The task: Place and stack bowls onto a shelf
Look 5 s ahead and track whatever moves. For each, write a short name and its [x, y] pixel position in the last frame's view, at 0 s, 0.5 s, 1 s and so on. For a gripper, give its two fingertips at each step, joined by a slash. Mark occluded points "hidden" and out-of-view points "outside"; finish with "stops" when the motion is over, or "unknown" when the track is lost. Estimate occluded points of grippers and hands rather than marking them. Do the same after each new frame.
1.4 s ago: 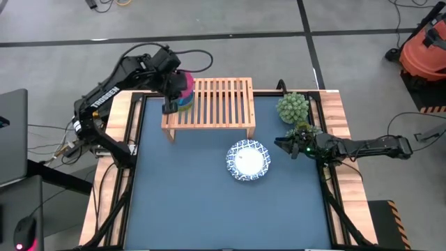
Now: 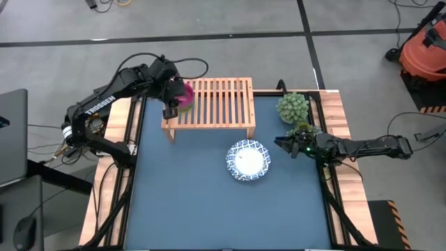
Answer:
robot's left gripper: [182, 95]/[182, 101] [206, 117]/[205, 125] [236, 157]/[233, 163] [253, 170]/[249, 176] [258, 169]/[256, 176] [258, 167]/[257, 175] [258, 174]/[258, 182] [257, 169]/[258, 176] [257, 173]/[258, 180] [256, 173]/[257, 180] [254, 173]/[254, 177]

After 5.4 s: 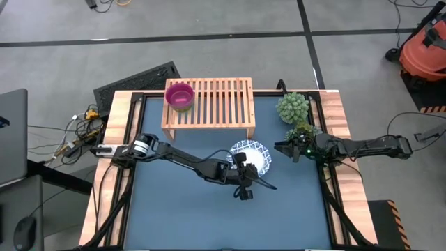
blue patterned white bowl: [249, 160] [250, 159] [251, 158] [251, 158] [238, 118] [228, 99] [225, 95] stops
robot's left gripper: [255, 175]/[255, 176] [257, 172]/[257, 172] [258, 171]/[258, 171] [256, 170]/[256, 171] [249, 128]/[249, 128] [239, 106]/[239, 106] [236, 109]/[236, 110] [235, 105]/[236, 113] [247, 140]/[246, 151] [255, 162]/[255, 172] [250, 170]/[249, 179]

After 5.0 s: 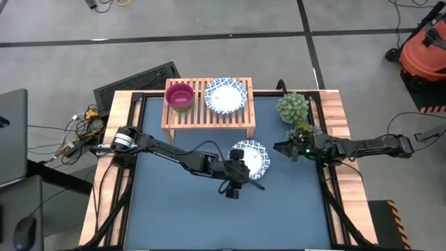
blue patterned white bowl: [248, 160] [248, 160] [248, 160] [247, 159] [246, 159] [249, 157] [253, 148] [258, 139] [247, 122] [232, 102] [224, 92]
robot's left gripper: [250, 170]/[249, 179] [237, 166]/[235, 174] [236, 168]/[234, 175] [236, 169]/[235, 173] [236, 172]/[235, 172] [238, 173]/[238, 173] [242, 173]/[242, 173] [246, 159]/[246, 159] [235, 114]/[235, 114] [222, 99]/[222, 99] [226, 106]/[226, 106]

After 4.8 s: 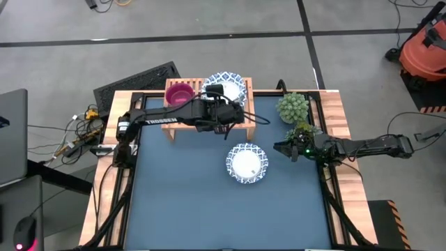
robot's left gripper: [224, 103]/[224, 103] [227, 108]/[227, 109] [233, 106]/[233, 114] [246, 147]/[245, 157] [249, 170]/[248, 178] [247, 175]/[245, 184] [247, 176]/[245, 184] [246, 175]/[244, 183] [244, 175]/[243, 182] [242, 177]/[241, 180] [242, 178]/[242, 179]

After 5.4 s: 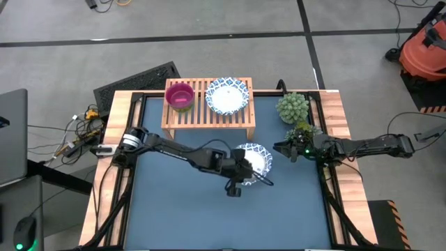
blue patterned white bowl: [251, 162] [249, 162] [257, 156] [250, 125] [234, 93] [229, 90] [229, 95] stops
robot's left gripper: [247, 176]/[247, 176] [246, 175]/[246, 175] [250, 176]/[250, 176] [249, 138]/[249, 138] [228, 103]/[228, 103] [235, 105]/[235, 105] [234, 108]/[234, 108] [237, 104]/[238, 111] [249, 128]/[250, 137] [247, 164]/[246, 173] [239, 176]/[237, 183]

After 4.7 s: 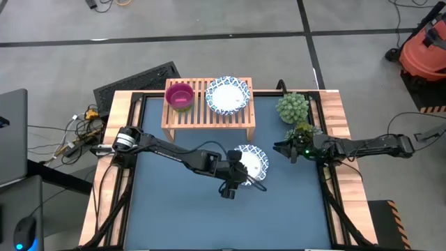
blue patterned white bowl: [247, 165] [247, 163] [247, 161] [250, 173] [252, 180] [251, 174] [255, 160] [254, 112] [239, 87] [231, 90] [231, 92]
robot's left gripper: [244, 172]/[243, 180] [238, 175]/[236, 182] [237, 175]/[236, 179] [241, 185]/[241, 185] [239, 185]/[239, 185] [235, 179]/[235, 179] [238, 164]/[238, 164] [239, 123]/[239, 123] [230, 94]/[230, 94] [223, 100]/[223, 100] [226, 106]/[226, 107]

